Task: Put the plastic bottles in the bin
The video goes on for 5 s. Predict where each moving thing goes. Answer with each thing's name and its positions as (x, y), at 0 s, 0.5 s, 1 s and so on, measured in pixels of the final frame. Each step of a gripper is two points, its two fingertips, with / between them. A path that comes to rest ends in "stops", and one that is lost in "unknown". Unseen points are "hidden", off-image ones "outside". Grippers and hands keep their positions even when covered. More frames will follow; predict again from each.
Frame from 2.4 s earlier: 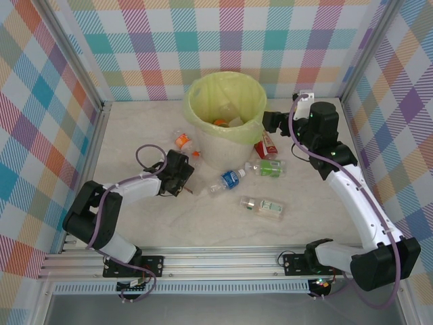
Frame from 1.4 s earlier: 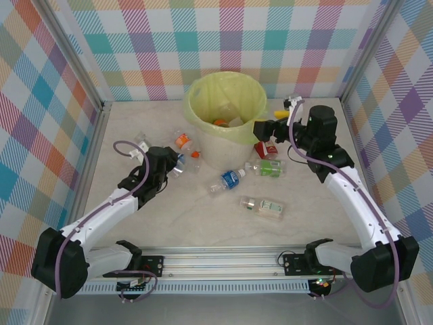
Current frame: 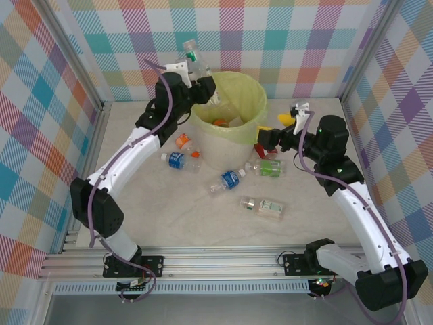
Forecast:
clear bottle with green neck band: (202, 74) (214, 90) (226, 107) (235, 120) (235, 120) (235, 120) (235, 120) (235, 120) (235, 120) (235, 120) hidden
clear bottle with pale label: (263, 207) (263, 207) (263, 207) (263, 207) (263, 207) (263, 207) (263, 207) (263, 209) (251, 189) (238, 164) (223, 124)
robot's left gripper: (197, 77)/(209, 75) (219, 95)/(239, 92) (221, 100)/(244, 99) (217, 94)/(240, 94) (200, 92)/(223, 89) (171, 109)/(194, 102) (128, 142)/(148, 127) (134, 150)/(152, 134) (137, 151)/(155, 135) (144, 153)/(161, 137) (145, 153)/(162, 137)
robot's right gripper: (258, 127)/(278, 116) (259, 127)/(280, 117) (262, 128)/(285, 121) (261, 151)/(283, 144) (252, 183)/(267, 166) (256, 208)/(266, 189) (262, 220)/(269, 199) (263, 218)/(267, 203) (261, 211)/(264, 199) (236, 179)/(242, 166) (216, 128)/(224, 113)

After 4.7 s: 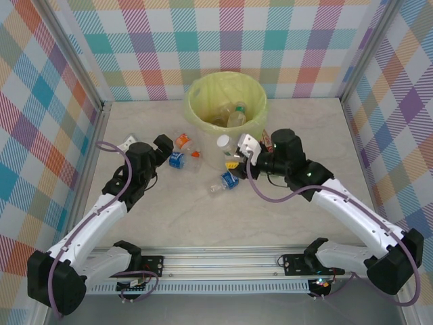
clear bottle with pale label: (232, 154) (217, 104) (213, 84) (215, 94) (217, 114) stops
blue-label bottle: (181, 162) (181, 162) (181, 162) (181, 162) (181, 162) (181, 162) (181, 162) (181, 161) (174, 163) (175, 151) (197, 128)
robot's left gripper: (145, 153)/(162, 137) (144, 154)/(161, 138) (141, 162)/(157, 145) (149, 167)/(165, 150) (157, 165)/(172, 148) (164, 163)/(178, 147) (172, 161)/(182, 149) (175, 163)/(187, 149) (171, 166)/(180, 156) (163, 148)/(174, 140) (162, 94)/(173, 86)
robot's right gripper: (227, 163)/(233, 148) (208, 109)/(219, 96) (204, 92)/(218, 84) (200, 92)/(225, 81) (215, 109)/(240, 94) (236, 135)/(261, 120) (240, 134)/(265, 119) (239, 135)/(265, 120) (242, 138)/(268, 124) (250, 146)/(276, 133) (253, 145)/(279, 134)

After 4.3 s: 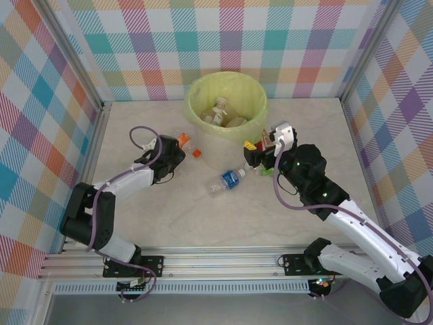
blue-label bottle: (166, 160) (189, 137) (211, 114) (227, 103) (235, 108) (240, 111) stops
green-label bottle: (266, 168) (266, 168) (266, 168) (266, 168) (266, 168) (266, 168) (266, 168) (268, 171) (271, 172) (276, 160) (280, 132)
robot's left gripper: (166, 160)/(177, 151) (159, 122)/(170, 113) (185, 76)/(195, 69) (216, 86)/(238, 79) (216, 94)/(239, 91) (213, 99)/(236, 96) (194, 106)/(216, 100) (161, 122)/(184, 112) (155, 128)/(177, 116) (152, 130)/(172, 117) (152, 130)/(172, 116)
robot's right gripper: (248, 141)/(274, 128) (252, 146)/(278, 134) (256, 143)/(283, 135) (273, 141)/(301, 141) (278, 145)/(301, 150) (265, 167)/(287, 162) (259, 174)/(276, 161) (264, 183)/(275, 169) (265, 184)/(272, 174) (272, 179)/(280, 171) (284, 154)/(296, 148)

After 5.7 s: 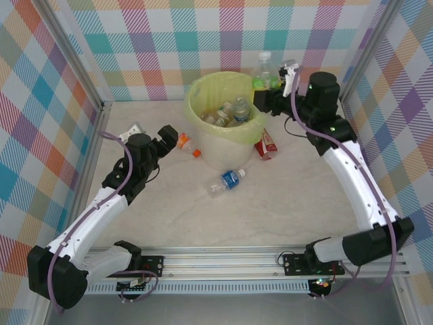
green-label bottle: (266, 80) (231, 86) (210, 113) (207, 113) stops
orange-capped bottle: (186, 144) (186, 144) (186, 144) (186, 144) (186, 144) (186, 144) (185, 144) (183, 146) (176, 137) (157, 106) (178, 86)
robot's left gripper: (149, 141)/(167, 127) (149, 149)/(166, 133) (151, 153)/(168, 137) (165, 145)/(181, 130) (168, 140)/(183, 125) (170, 142)/(186, 130) (173, 141)/(186, 133) (173, 142)/(184, 137) (163, 127)/(173, 121) (136, 99)/(148, 92) (159, 74)/(170, 69)
robot's right gripper: (252, 91)/(263, 86) (219, 87)/(230, 86) (214, 97)/(234, 93) (237, 114)/(259, 108) (255, 135)/(280, 128) (257, 139)/(282, 134) (258, 139)/(283, 134) (257, 137)/(282, 133) (260, 136)/(285, 133) (263, 133)/(289, 131) (263, 132)/(289, 131)

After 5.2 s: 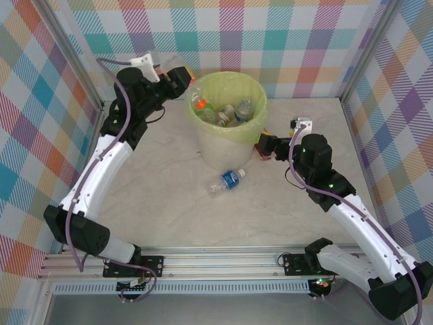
orange-capped bottle: (185, 80) (204, 93) (225, 107) (237, 116) stops
red and gold bottle: (263, 142) (263, 142) (263, 142) (263, 142) (263, 142) (263, 142) (263, 142) (266, 142) (271, 143) (276, 140) (286, 120)
robot's left gripper: (174, 69)/(185, 66) (206, 70)/(218, 68) (233, 79)/(253, 81) (220, 91)/(243, 94) (207, 93)/(231, 96) (193, 87)/(218, 87) (162, 110)/(188, 105) (150, 130)/(174, 120) (148, 134)/(170, 122) (150, 136)/(171, 124) (152, 139)/(173, 127)
robot's right gripper: (264, 133)/(290, 132) (266, 133)/(292, 132) (266, 134)/(291, 134) (270, 133)/(296, 135) (282, 136)/(307, 137) (269, 144)/(290, 143) (261, 147)/(279, 146) (259, 147)/(274, 145) (268, 152)/(280, 150) (273, 153)/(285, 153) (280, 133)/(293, 132)

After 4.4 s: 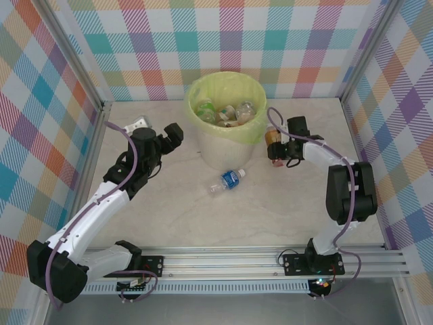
red and gold bottle: (274, 144) (284, 124) (266, 107) (241, 92) (225, 84) (226, 93) stops
blue-label bottle: (226, 181) (226, 181) (226, 181) (226, 181) (226, 181) (226, 181) (226, 181) (226, 181) (227, 183) (224, 173) (212, 144)
robot's left gripper: (150, 136)/(172, 124) (152, 139)/(173, 127) (150, 143)/(171, 131) (146, 150)/(167, 137) (145, 154)/(166, 142) (150, 153)/(171, 142) (184, 166)/(205, 166) (202, 175)/(221, 183) (214, 175)/(231, 188) (218, 179)/(230, 188) (212, 176)/(224, 183)
robot's right gripper: (272, 153)/(284, 152) (278, 139)/(291, 138) (271, 99)/(285, 96) (235, 95)/(247, 86) (231, 93)/(238, 74) (237, 96)/(242, 70) (251, 106)/(274, 85) (265, 130)/(291, 124) (268, 129)/(293, 125) (268, 138)/(293, 135) (268, 138)/(293, 136)

